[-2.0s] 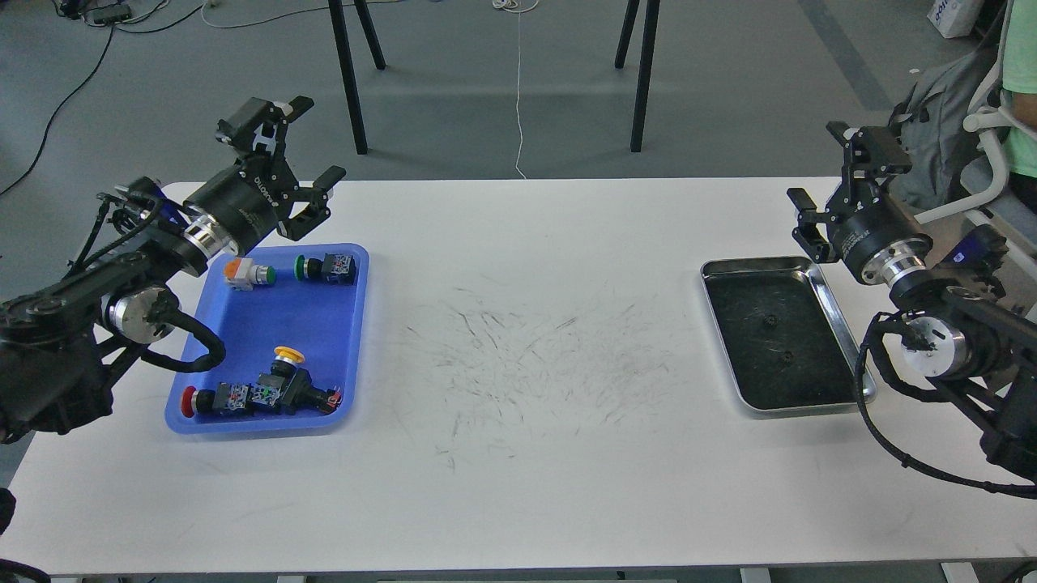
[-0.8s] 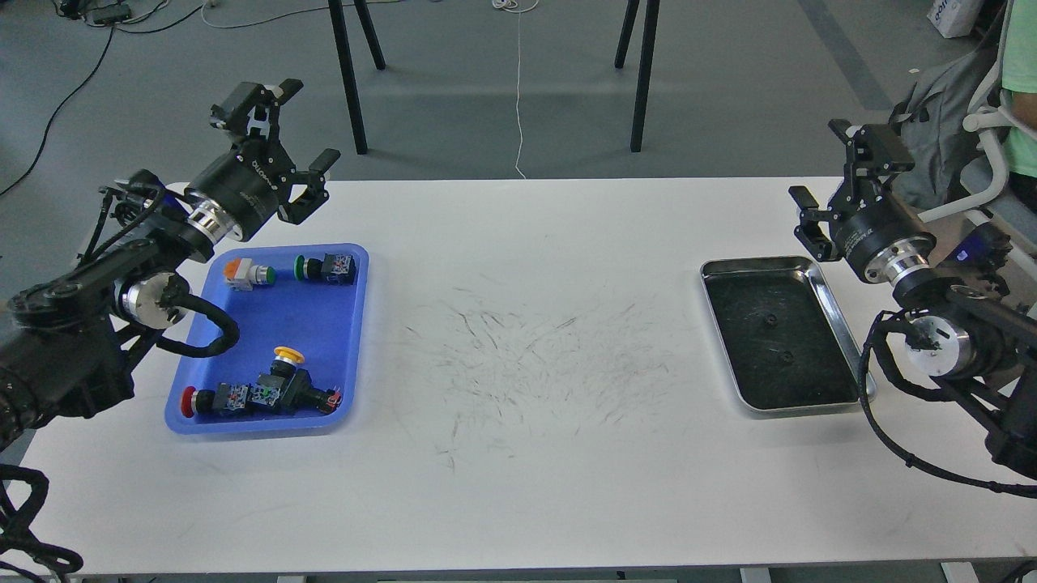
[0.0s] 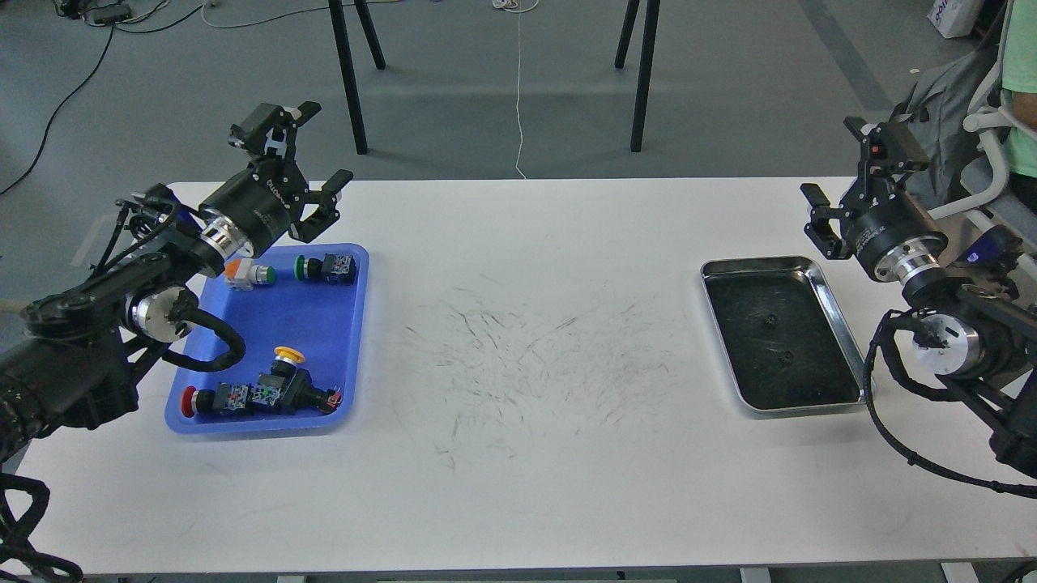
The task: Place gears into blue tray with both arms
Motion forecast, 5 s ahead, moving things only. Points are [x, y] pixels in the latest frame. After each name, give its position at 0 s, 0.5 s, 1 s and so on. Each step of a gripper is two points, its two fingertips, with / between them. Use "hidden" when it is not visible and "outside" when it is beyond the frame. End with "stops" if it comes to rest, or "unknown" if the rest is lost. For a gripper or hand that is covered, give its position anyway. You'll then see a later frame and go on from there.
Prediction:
robot's right gripper: [847, 120]/[806, 181] [881, 109]/[827, 168] [858, 120]/[804, 176] [847, 127]/[795, 182] [862, 131]/[821, 194] [865, 194]/[875, 250] [824, 233]/[868, 261] [775, 302]/[830, 298] [753, 318]/[800, 306] [766, 325]/[806, 314] [759, 327]/[790, 318]

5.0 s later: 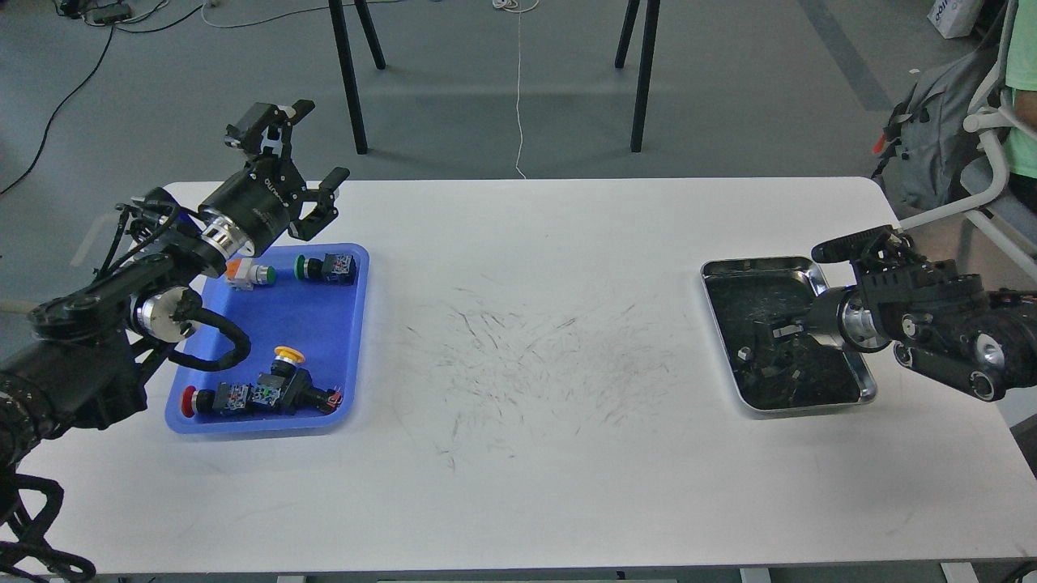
small black gear: [770, 319] [768, 321] [768, 324] [765, 324] [741, 269] [611, 265] [528, 323] [479, 365] stops
robot's left gripper: [306, 108]/[339, 169] [307, 109]/[339, 170] [311, 115]/[342, 176] [314, 118]/[345, 178] [313, 118]/[344, 178] [306, 119]/[337, 179] [308, 116]/[339, 176] [299, 115]/[331, 176] [293, 116]/[325, 177] [290, 118]/[321, 178] [276, 116]/[307, 176]
robot's right gripper: [759, 327]/[789, 318] [756, 329]/[779, 323] [771, 332]/[775, 330] [767, 327]/[767, 326] [738, 264]/[738, 264] [542, 229]/[543, 229] [473, 315]/[474, 314] [485, 371]/[486, 370] [482, 378]/[494, 358] [476, 388]/[496, 351] [435, 305]/[469, 264]

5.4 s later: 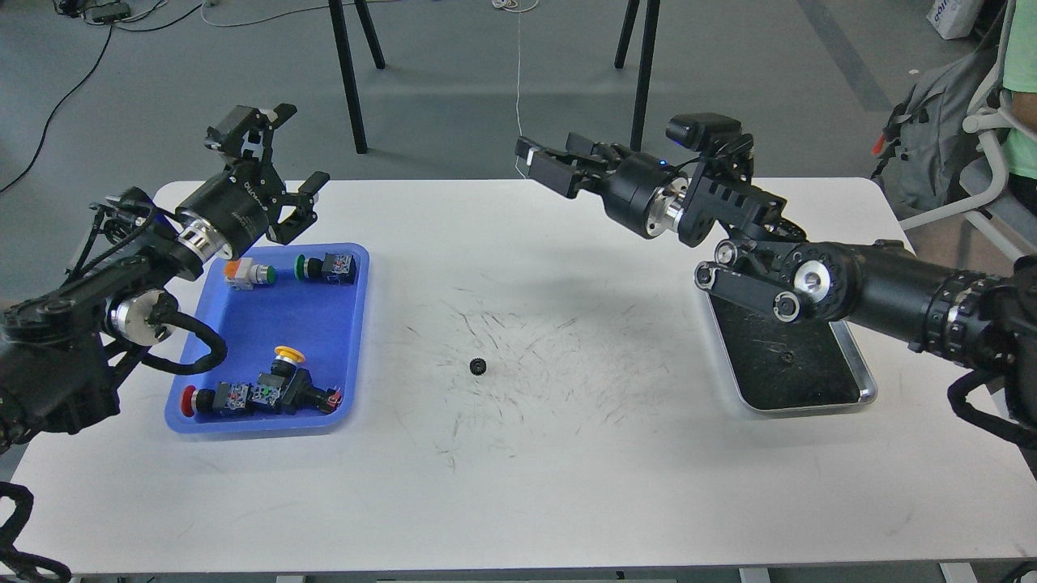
robot's left gripper: [287, 111]/[318, 173] [360, 141]/[375, 203] [354, 60]/[364, 127] [322, 9]/[358, 85] [285, 60]/[323, 128] [295, 26]/[342, 98] [438, 139]/[434, 194] [473, 173]/[442, 193] [486, 275]/[447, 265] [498, 335]/[468, 284] [509, 362]/[484, 306]
robot's right gripper: [508, 161]/[555, 153] [707, 46]/[734, 88] [820, 67]/[819, 124] [826, 89]/[823, 145] [828, 102]/[826, 158] [833, 112]/[829, 167] [834, 120]/[829, 175] [832, 124]/[826, 179] [832, 126]/[825, 181] [834, 136]/[828, 191] [831, 139]/[826, 193]

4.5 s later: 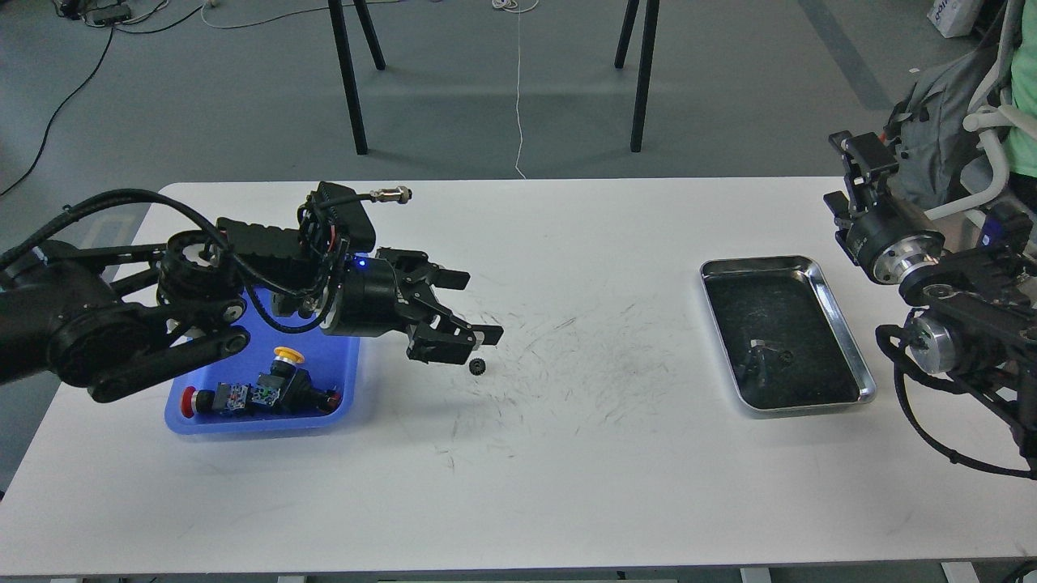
small black gear: [476, 366] [476, 366] [476, 366] [476, 366] [476, 366] [478, 366] [478, 361] [403, 312] [313, 285] [271, 295] [274, 302]
robot's left gripper: [495, 333]/[466, 279] [508, 366]/[483, 311] [505, 385]/[482, 339] [500, 386]/[482, 349] [491, 378]/[479, 355] [487, 376]/[479, 359] [482, 366]/[477, 355] [427, 322]/[421, 312] [319, 289]/[310, 280] [268, 297]/[257, 290] [281, 303]/[266, 293]
robot's right gripper: [834, 136]/[828, 191] [831, 139]/[826, 193] [823, 141]/[819, 194] [820, 141]/[817, 195] [821, 145]/[818, 198] [831, 140]/[826, 194] [845, 140]/[826, 194] [834, 152]/[814, 204] [818, 152]/[797, 205] stops

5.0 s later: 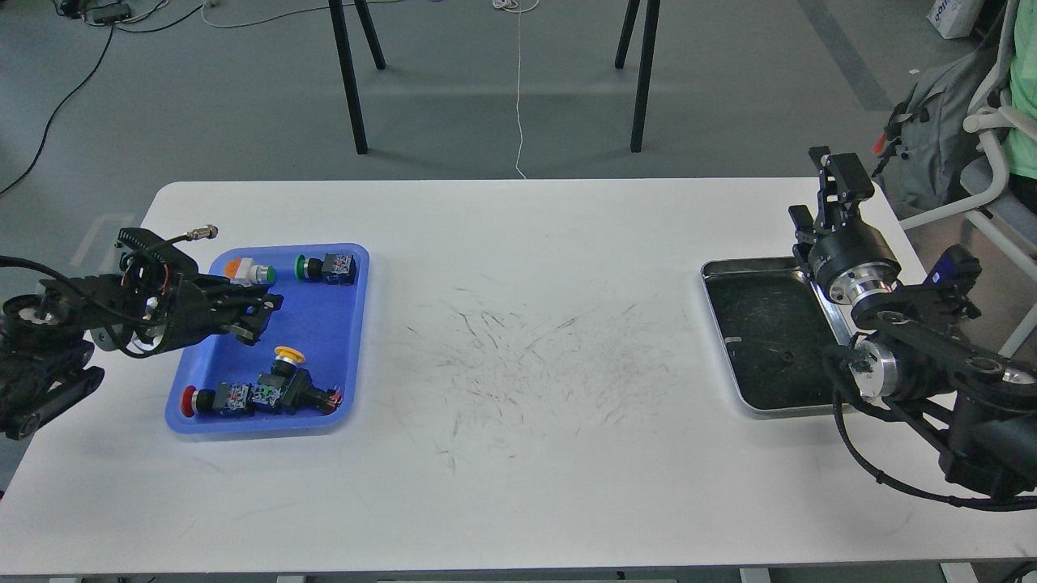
robot's left gripper: [280, 303]/[266, 293] [282, 309]/[258, 293] [265, 191]/[217, 195] [282, 75]/[272, 127] [292, 13]/[328, 83] [314, 25]/[352, 91] [355, 35]/[388, 101] [388, 45]/[416, 111] [388, 49]/[416, 114] stops
robot's right gripper: [814, 150]/[794, 203] [813, 149]/[793, 202] [802, 115]/[783, 170] [716, 106]/[708, 161] [685, 121]/[690, 173] [670, 166]/[703, 202] [721, 247]/[770, 234] [749, 323]/[789, 285] [810, 370]/[847, 329] [799, 370]/[835, 330] [779, 382]/[810, 344]

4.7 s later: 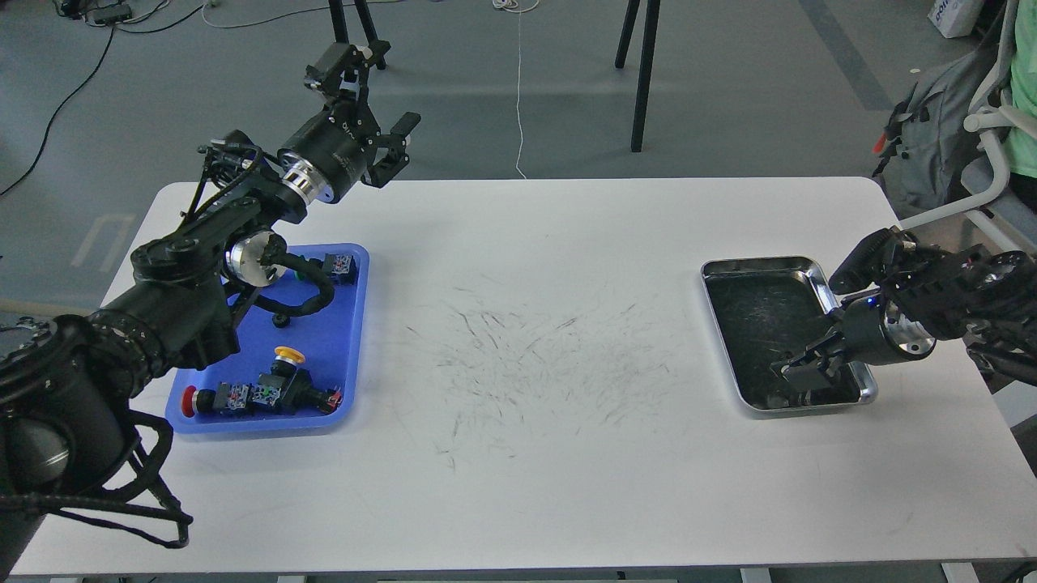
small black gear: [786, 356] [786, 356] [786, 356] [786, 356] [786, 356] [783, 356] [780, 353] [778, 347] [701, 318] [609, 290] [523, 281]
robot's left gripper: [381, 49]/[410, 114] [380, 49]/[409, 114] [378, 49]/[407, 114] [379, 50]/[407, 115] [379, 52]/[407, 117] [375, 52]/[403, 117] [380, 53]/[408, 118] [380, 55]/[408, 119] [372, 50]/[400, 115] [339, 48]/[370, 112] [339, 62]/[371, 124]
robot's right gripper: [779, 372]/[811, 333] [783, 381]/[813, 345] [776, 372]/[798, 345] [775, 370]/[797, 343] [775, 368]/[796, 342] [778, 367]/[793, 348] [781, 367]/[788, 359] [781, 349]/[781, 348] [727, 276]/[728, 275] [595, 250]/[595, 249] [525, 273]/[526, 273]

